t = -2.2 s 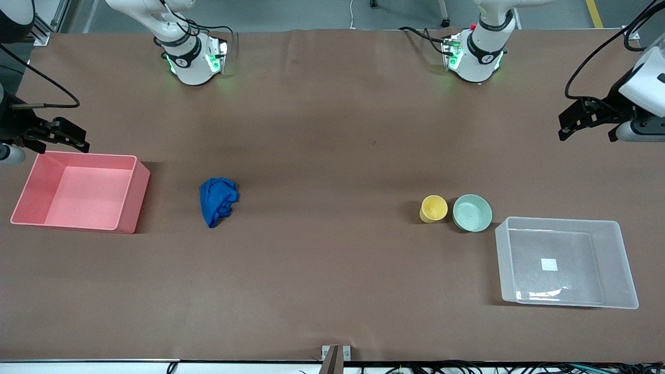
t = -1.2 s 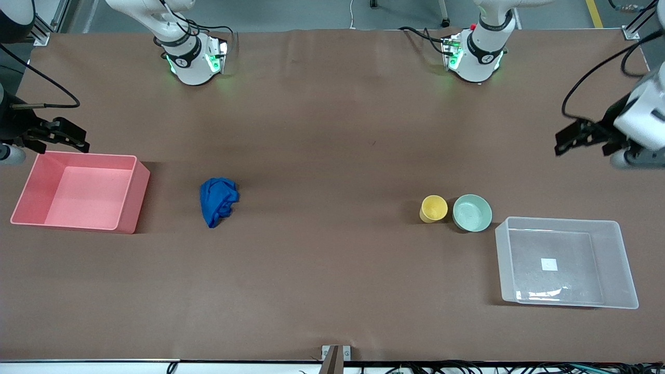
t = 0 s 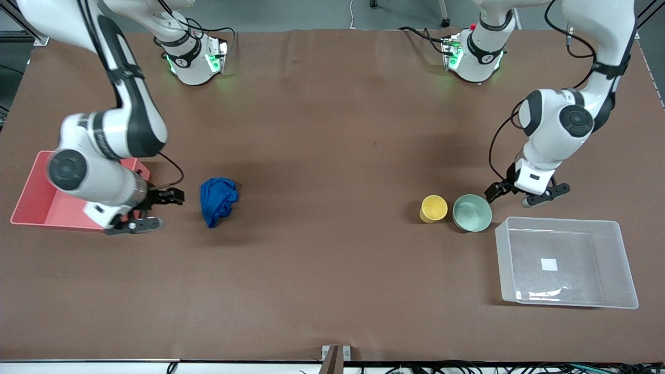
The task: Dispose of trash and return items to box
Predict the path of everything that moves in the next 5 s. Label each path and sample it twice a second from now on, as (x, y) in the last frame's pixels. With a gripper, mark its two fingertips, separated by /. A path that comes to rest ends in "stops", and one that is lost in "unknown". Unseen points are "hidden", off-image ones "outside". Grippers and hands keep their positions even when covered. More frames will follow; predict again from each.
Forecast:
blue crumpled cloth: (218, 202) (218, 202) (218, 202) (218, 202) (216, 202) (173, 199) (124, 196) (94, 197) (92, 204) (89, 210) (89, 210)
green bowl: (472, 213) (472, 213) (468, 211) (489, 219) (521, 231) (527, 239) (530, 247) stops
robot's left gripper: (489, 201)/(512, 193) (480, 206)/(495, 200) (481, 205)/(482, 205) (504, 199)/(504, 199) (538, 221)/(539, 221) (565, 246)/(566, 246) (555, 248)/(556, 248) (551, 255)/(569, 253) (518, 234)/(549, 231) (468, 218)/(497, 213) (439, 209)/(460, 206)
robot's right gripper: (151, 206)/(180, 202) (180, 213)/(206, 208) (194, 210)/(218, 206) (206, 204)/(219, 202) (210, 203)/(213, 203) (187, 206)/(190, 206) (113, 202)/(116, 202) (75, 196)/(79, 196) (75, 201)/(89, 202) (39, 202)/(68, 202) (17, 181)/(54, 181)

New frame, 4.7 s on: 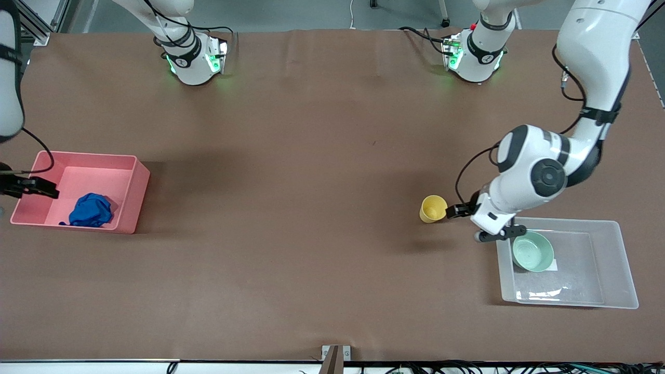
yellow cup: (433, 209) (433, 209) (436, 214) (482, 228) (511, 237) (522, 241) (533, 246) (539, 248) stops
robot's left gripper: (450, 215)/(475, 211) (437, 208)/(452, 205) (445, 211)/(446, 211) (492, 225)/(493, 225) (552, 237)/(553, 236) (567, 244)/(568, 244) (550, 247)/(552, 247) (560, 257)/(581, 255) (591, 233)/(629, 230) (603, 180)/(647, 176) (584, 157)/(630, 155)
robot's right gripper: (22, 195)/(55, 195) (23, 161)/(62, 161) (23, 122)/(63, 121) (25, 121)/(66, 120) (27, 123)/(67, 122) (35, 132)/(76, 130) (34, 134)/(75, 132) (40, 137)/(80, 136) stops

